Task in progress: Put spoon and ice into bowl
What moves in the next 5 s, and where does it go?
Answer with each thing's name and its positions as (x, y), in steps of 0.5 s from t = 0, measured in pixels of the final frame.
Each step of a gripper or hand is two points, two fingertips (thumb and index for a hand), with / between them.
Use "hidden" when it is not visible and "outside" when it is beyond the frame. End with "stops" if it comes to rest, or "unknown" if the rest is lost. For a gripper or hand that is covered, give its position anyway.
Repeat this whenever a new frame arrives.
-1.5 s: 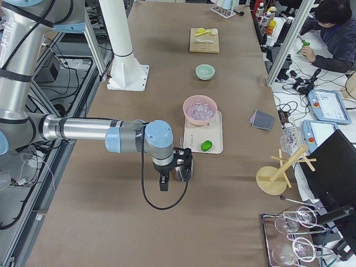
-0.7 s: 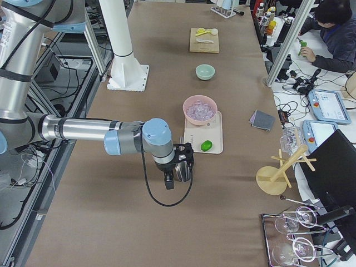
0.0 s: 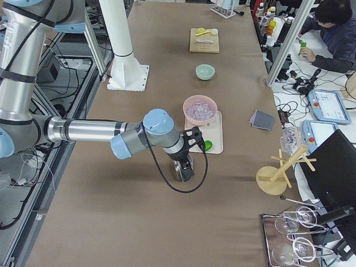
yellow lemon: hidden hidden hidden hidden hidden hidden hidden hidden hidden (283, 7) (297, 25)
hand on the right: (305, 48)/(300, 49) (305, 49)/(300, 50) (305, 49)/(300, 50) (305, 49)/(300, 50) (304, 49)/(300, 50) (305, 48)/(300, 50) (305, 48)/(301, 49) (305, 48)/(301, 49) (305, 48)/(301, 50) (306, 47)/(302, 49) (308, 40)/(305, 42)
hand on the left: outside outside outside outside outside outside outside (285, 4)/(282, 3) (284, 4)/(279, 4) (285, 7)/(279, 8) (298, 24)/(293, 24)
robot's left gripper: outside outside outside/(209, 2) (210, 10)/(208, 14) (211, 24)/(210, 28) (210, 35)/(209, 38) (209, 39)/(209, 41) (209, 39)/(208, 42) (208, 40)/(208, 42) (208, 41)/(208, 42) (211, 40)/(212, 41)
robot's right gripper: (186, 155)/(192, 173) (197, 128)/(202, 146) (201, 107)/(203, 123) (206, 96)/(207, 108) (204, 88)/(204, 98) (202, 88)/(202, 98) stops

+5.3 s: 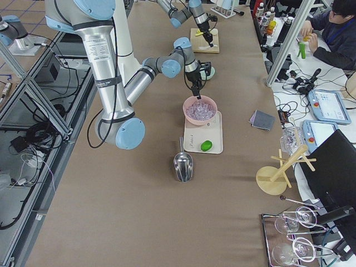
white spoon: (206, 47) (206, 52) (205, 58) (204, 63) (205, 66) (206, 68) (206, 70) (206, 70) hidden hidden (206, 70)
clear ice cube: (199, 110) (199, 110) (199, 110) (199, 110) (199, 110) (199, 110) (199, 110) (199, 110) (201, 104) (203, 93) (204, 79)
hand on the right: (309, 34)/(307, 38) (309, 37)/(306, 40) (309, 39)/(305, 42) (308, 41)/(304, 44) (308, 40)/(304, 43) (307, 39)/(304, 43) (306, 39)/(303, 43) (305, 40)/(302, 43) (305, 41)/(303, 44) stops
robot's left gripper: (211, 46)/(212, 46) (210, 57)/(211, 57) (208, 62)/(209, 62) (203, 60)/(207, 62) (203, 40)/(203, 46) (208, 24)/(207, 30) (209, 21)/(207, 28) (209, 21)/(207, 28) (209, 22)/(207, 28) (209, 21)/(207, 27) (211, 15)/(208, 20)
robot's right gripper: (201, 89)/(200, 99) (201, 88)/(199, 98) (201, 88)/(199, 98) (200, 90)/(198, 100) (201, 93)/(199, 103) (204, 102)/(201, 110) (203, 107)/(200, 112) (201, 108)/(199, 112) (201, 105)/(199, 108) (205, 92)/(204, 95) (206, 76)/(206, 79)

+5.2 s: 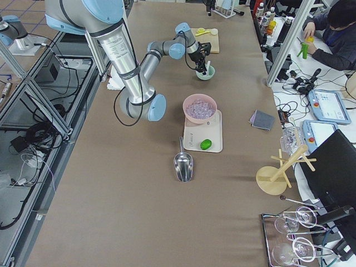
hand on the right: (308, 43)/(304, 45) (310, 42)/(305, 43) (313, 40)/(305, 42) (316, 39)/(306, 41) (315, 40)/(306, 41) (315, 41)/(305, 41) (314, 41)/(305, 42) stops
hand on the left: (310, 36)/(305, 38) (311, 35)/(306, 37) (312, 34)/(307, 36) (313, 32)/(308, 35) (313, 33)/(307, 35) (313, 34)/(307, 35) (312, 34)/(307, 35) (312, 34)/(307, 35) (314, 32)/(309, 32) (319, 30)/(314, 27) (315, 32)/(310, 31)
robot's left gripper: (213, 10)/(210, 16) (214, 6)/(210, 11) (213, 6)/(209, 11) (213, 5)/(209, 10) (207, 4)/(204, 9) outside/(197, 4) outside outside stops
robot's right gripper: (206, 72)/(205, 75) (203, 69)/(202, 72) (199, 69)/(198, 72) (199, 63)/(198, 72) (209, 64)/(207, 73) (213, 74)/(213, 84) (214, 110)/(219, 122) (197, 154)/(199, 171) (168, 181)/(164, 201) (165, 183)/(160, 203) (165, 181)/(161, 201)

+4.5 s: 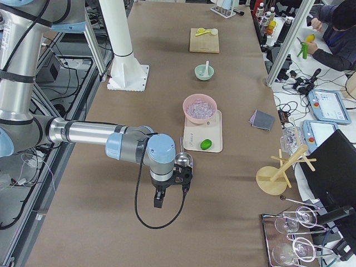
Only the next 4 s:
hand on the right: (313, 42)/(305, 43) (312, 41)/(305, 43) (311, 41)/(305, 43) (309, 41)/(304, 43) (308, 41)/(303, 42) (307, 39)/(303, 41) (307, 38)/(303, 40) stops
hand on the left: (319, 29)/(314, 27) (315, 32)/(310, 32) (312, 34)/(306, 36) (309, 36)/(304, 37) (306, 37)/(301, 38) (304, 38)/(300, 39) (304, 38)/(300, 39) stops
robot's right gripper: (165, 183)/(160, 203) (165, 181)/(161, 201) (168, 176)/(165, 197) (170, 174)/(168, 194) stops

